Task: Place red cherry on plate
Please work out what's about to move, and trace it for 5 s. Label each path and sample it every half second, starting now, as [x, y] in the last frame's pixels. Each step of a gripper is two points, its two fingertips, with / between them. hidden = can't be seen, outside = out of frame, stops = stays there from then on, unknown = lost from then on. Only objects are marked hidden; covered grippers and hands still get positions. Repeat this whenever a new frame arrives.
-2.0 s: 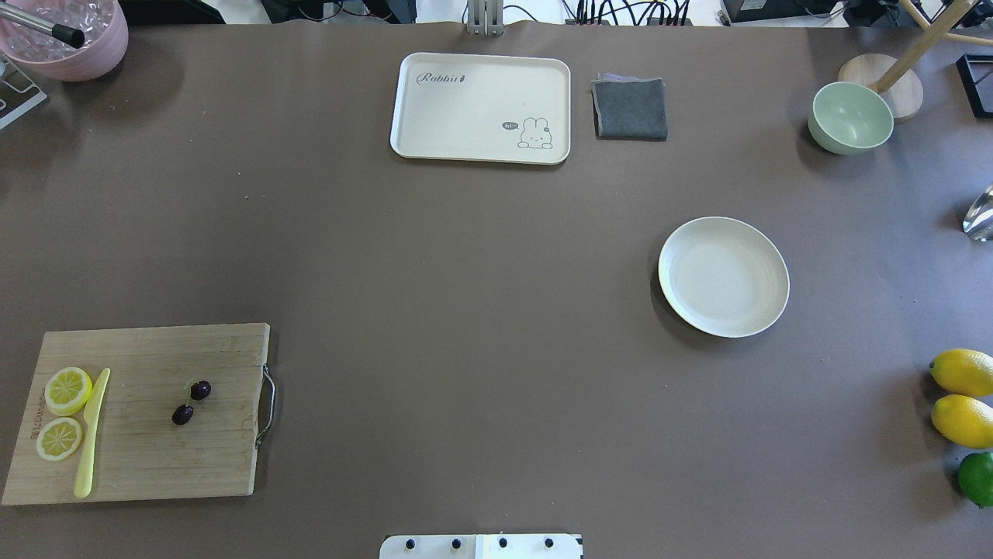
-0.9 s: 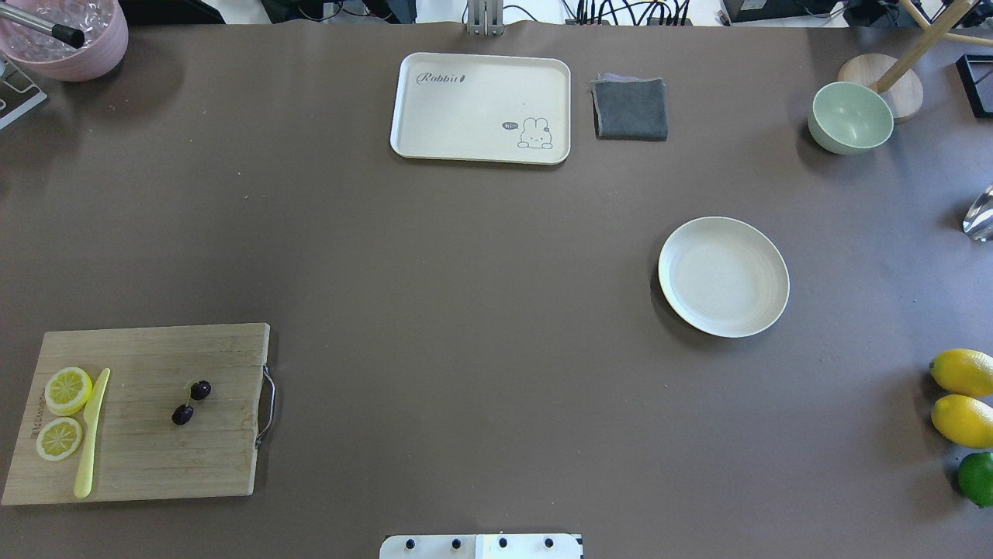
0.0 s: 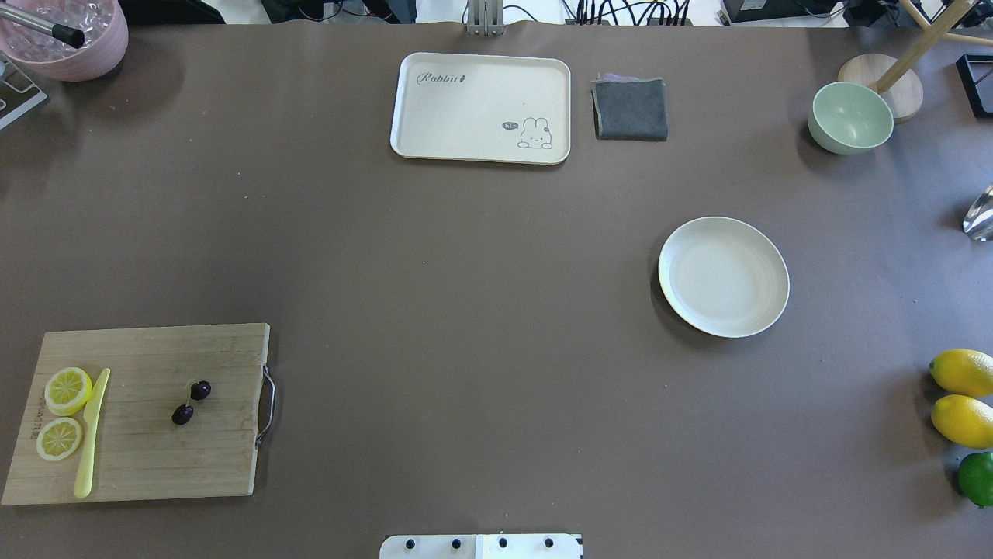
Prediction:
round cream plate: [723, 276] [723, 276] [723, 276] [723, 276] [723, 276] [723, 276] [723, 276] [723, 276] [687, 280] [601, 281] [532, 295]
robot's left gripper: outside outside outside outside outside outside outside outside outside [25, 296]/[79, 306] [93, 344]/[144, 354]
robot's right gripper: outside outside outside outside [918, 243]/[957, 228] [810, 258]/[851, 244] [773, 270]/[812, 256] [767, 267]/[785, 262] [753, 260]/[755, 260] [663, 263]/[665, 263] [583, 297]/[586, 297]

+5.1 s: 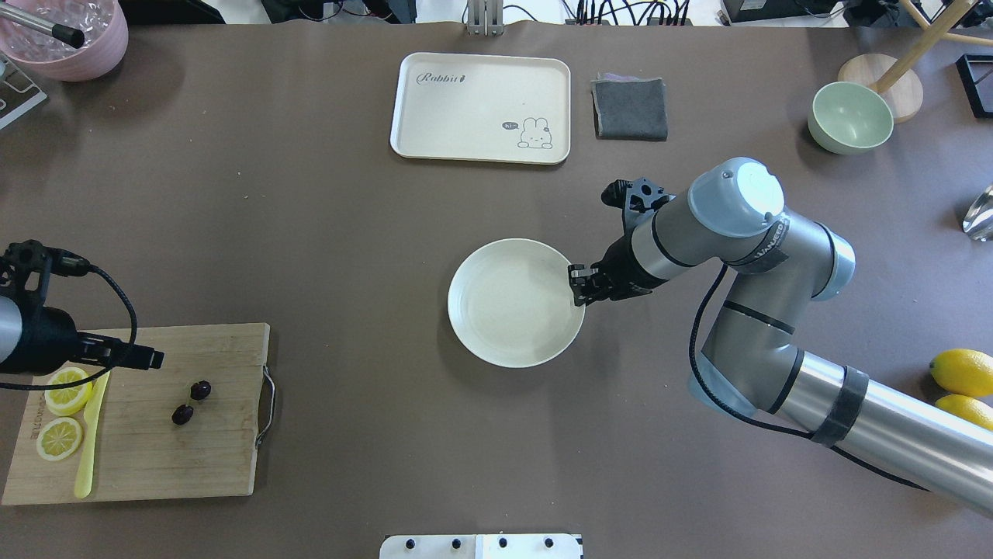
round cream plate: [517, 303] [498, 329] [491, 340] stops
pair of dark red cherries: [191, 402] [191, 402] [191, 402] [191, 402] [198, 399] [241, 380] [343, 356] [443, 349] [482, 350] stops
robot's left gripper: [109, 354]/[159, 364] [151, 381]/[195, 391] [164, 388]/[199, 396] [176, 389]/[199, 394] [183, 389]/[185, 389] [228, 368]/[230, 368] [359, 335]/[360, 335] [458, 333]/[460, 333] [471, 336]/[488, 335] [383, 297]/[445, 298] [181, 206]/[241, 226]
robot's right gripper: [574, 305]/[576, 305] [558, 327]/[560, 327] [551, 337]/[553, 337] [547, 338]/[550, 338] [530, 327]/[568, 329] [561, 285]/[613, 291] [659, 241]/[708, 247] [721, 234]/[769, 237] [728, 236]/[775, 238] [766, 221]/[814, 224] [896, 191]/[946, 187]

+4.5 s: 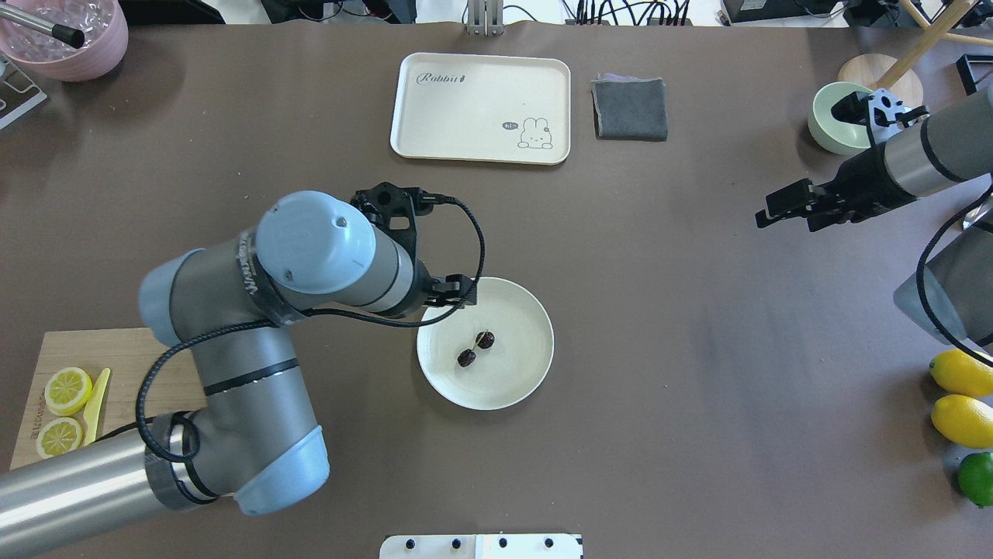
robot's left gripper: [393, 302]/[454, 302] [199, 211]/[259, 229] outside/[32, 210] outside outside outside outside outside outside outside outside
robot's right gripper: [760, 222]/[808, 225] [885, 194]/[934, 190] outside outside outside outside outside outside outside outside outside

